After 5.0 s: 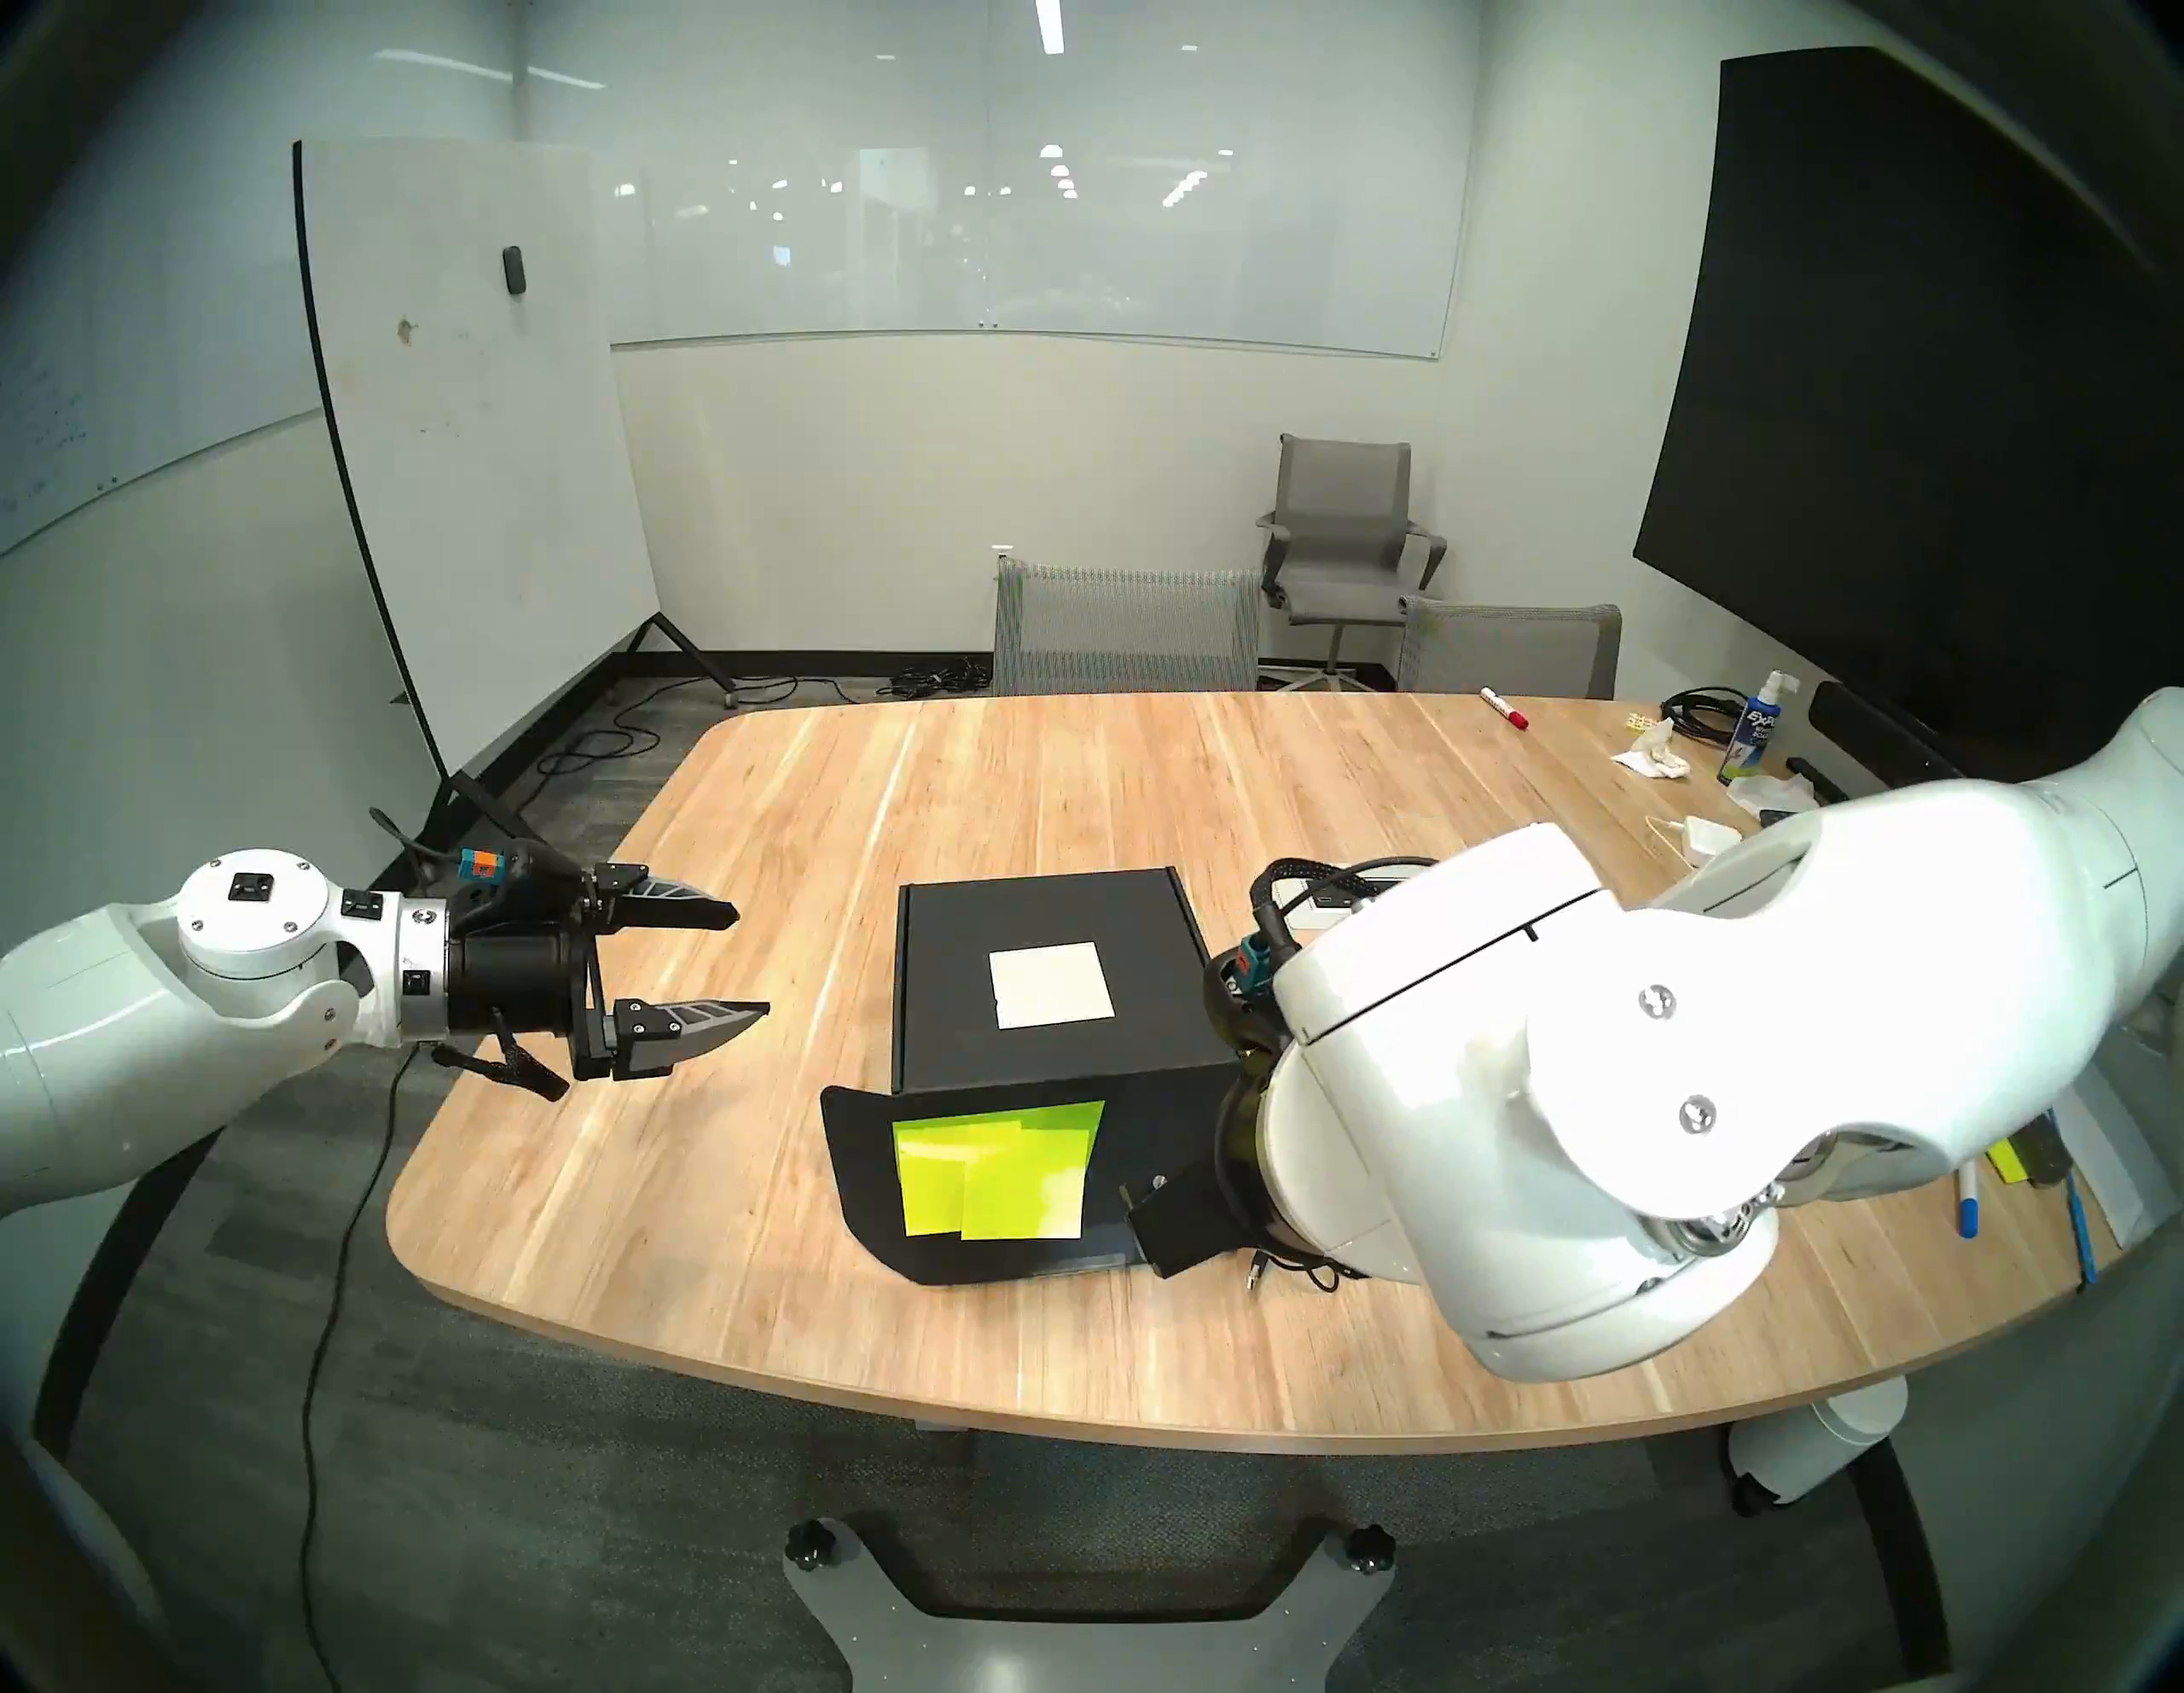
robot's right gripper: [1316, 1144]/[1183, 1208] [1344, 1257]/[1208, 1324] [1383, 1344]/[1247, 1413] [1413, 1359]/[1278, 1427] [1467, 1349]/[1334, 1411] [1514, 1299]/[1381, 1351] [1555, 1244]/[1423, 1291] [1578, 1207]/[1449, 1257] [1599, 1163]/[1471, 1215] [1619, 1134]/[1492, 1187] [1638, 1106]/[1514, 1163]

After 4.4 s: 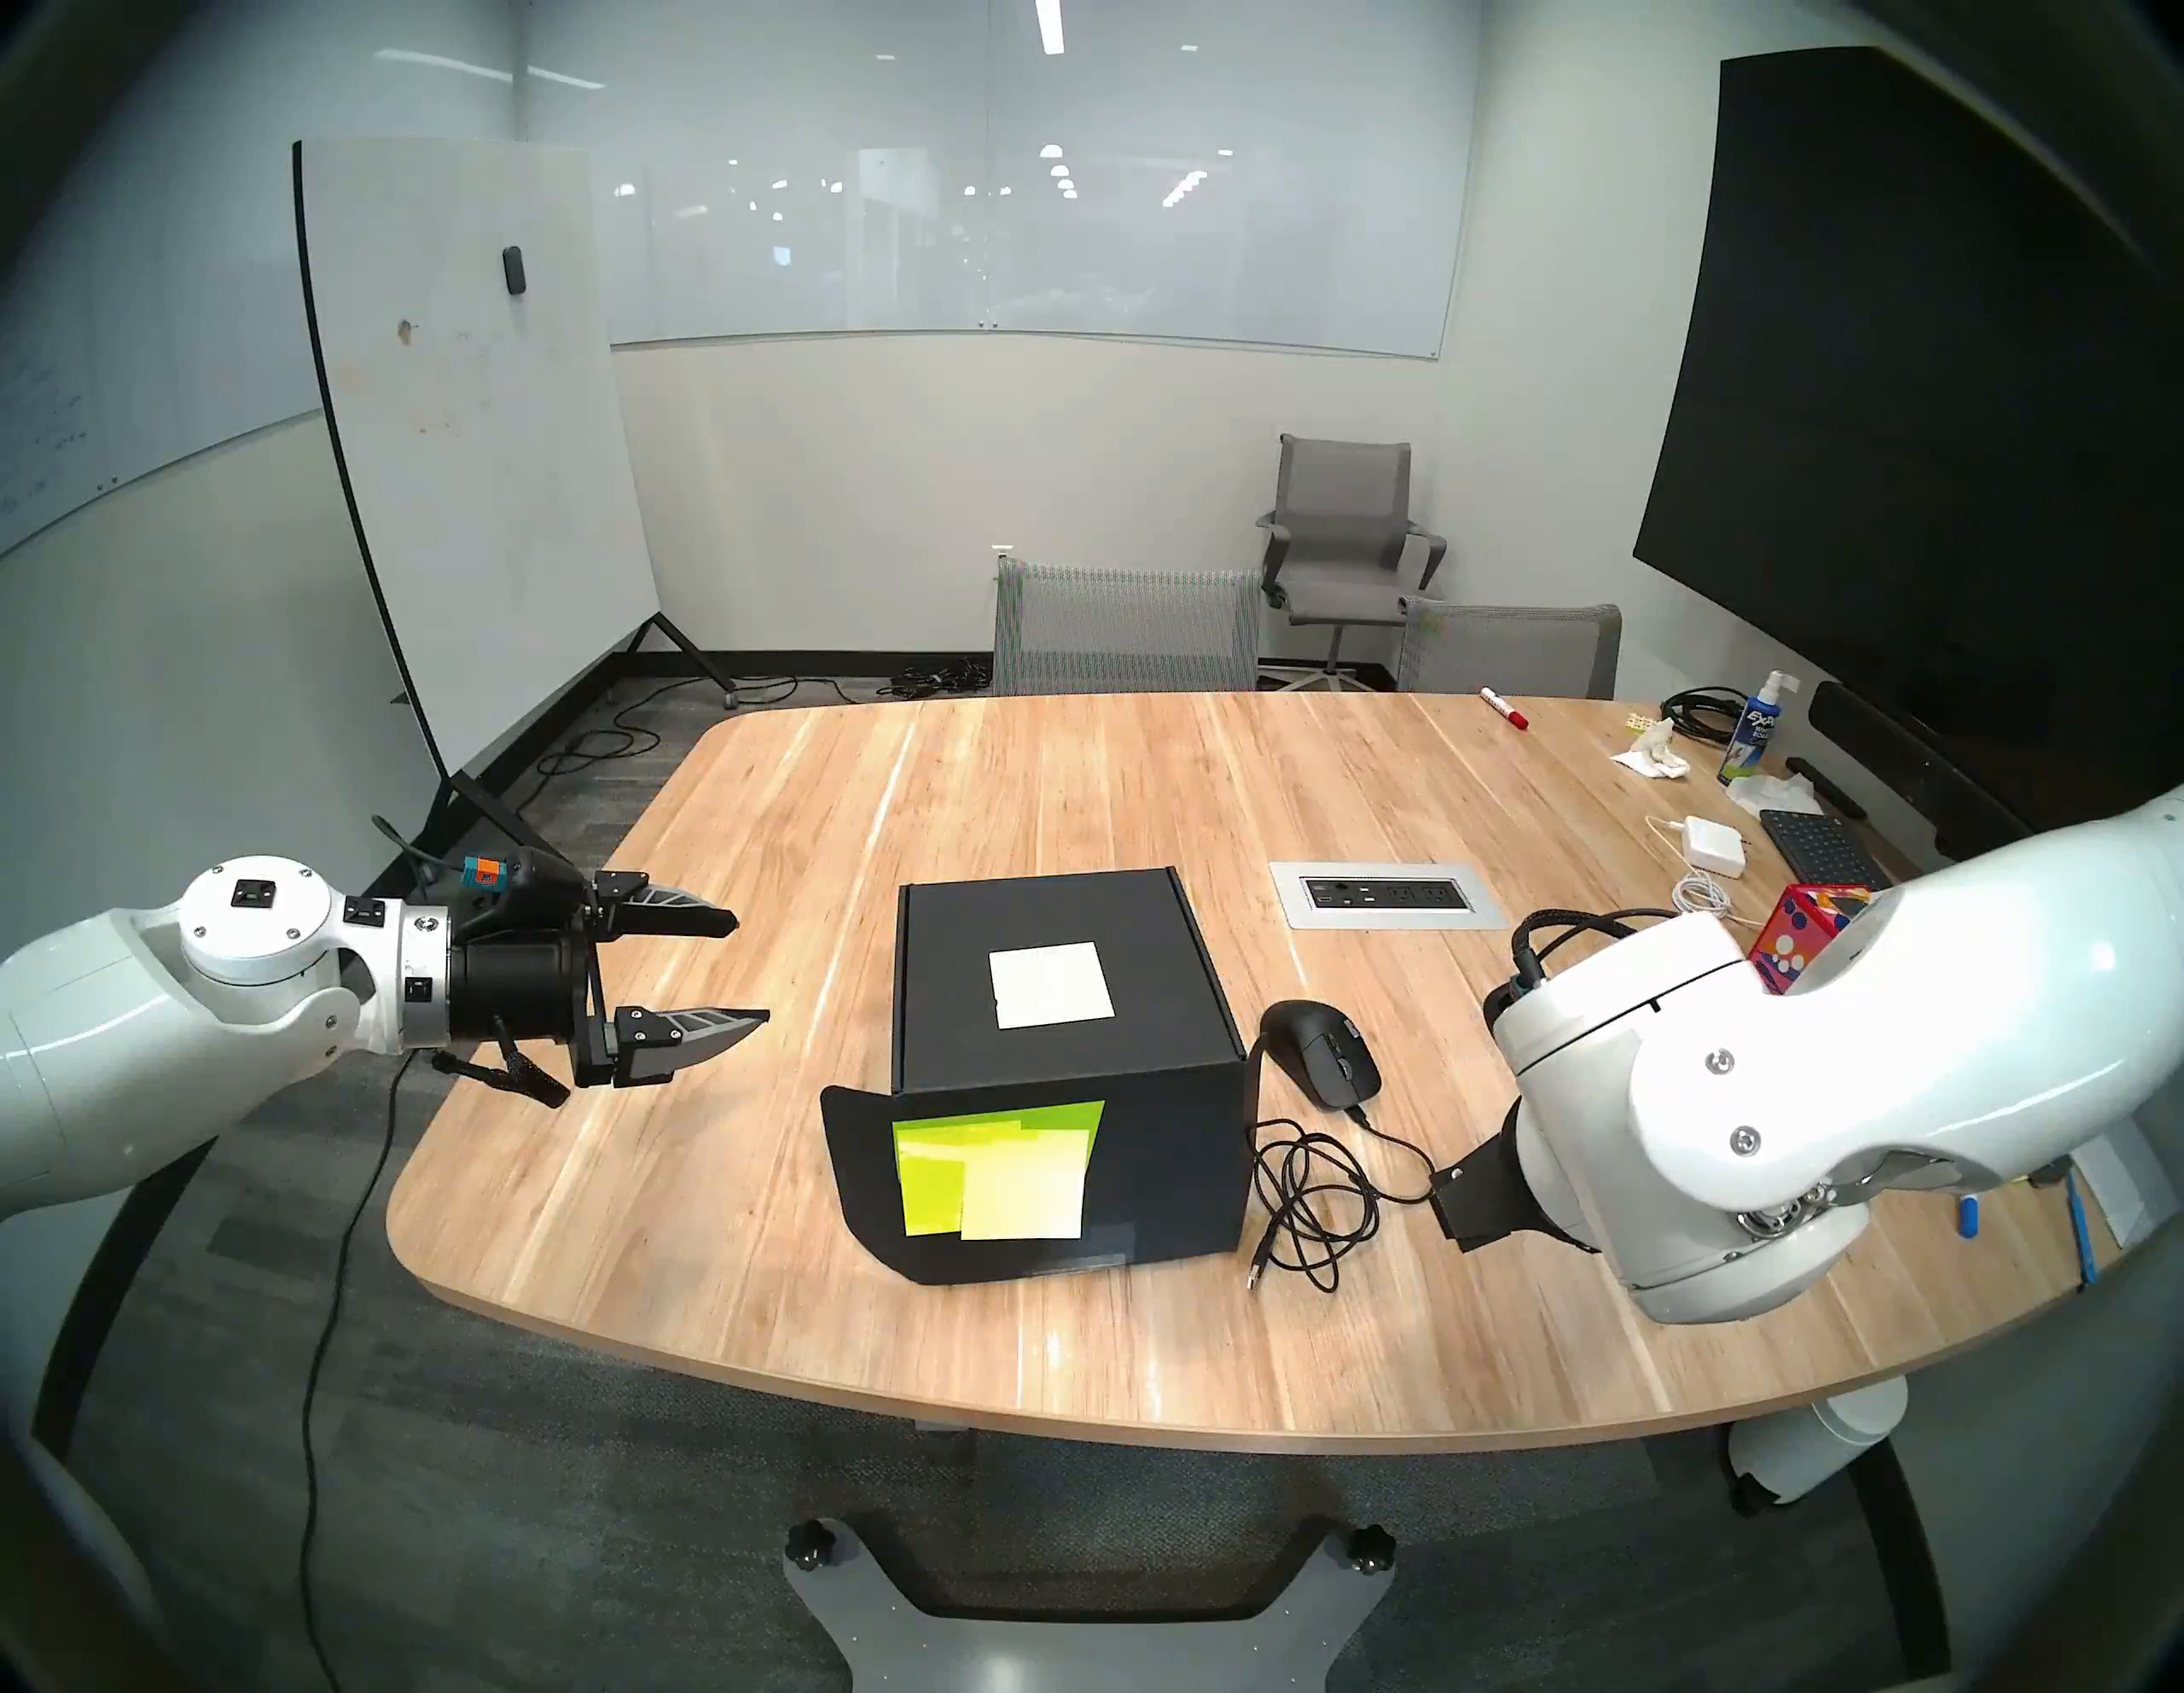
robot's right gripper: [1616, 1138]/[1489, 1191] [1633, 1110]/[1509, 1167] [1655, 1098]/[1533, 1157] [1679, 1084]/[1560, 1145] [1691, 1004]/[1570, 1065] [1690, 897]/[1566, 960] [1687, 844]/[1564, 911] [1715, 777]/[1585, 839] [1770, 773]/[1633, 821] [1806, 813]/[1668, 848] [1832, 849]/[1694, 873]

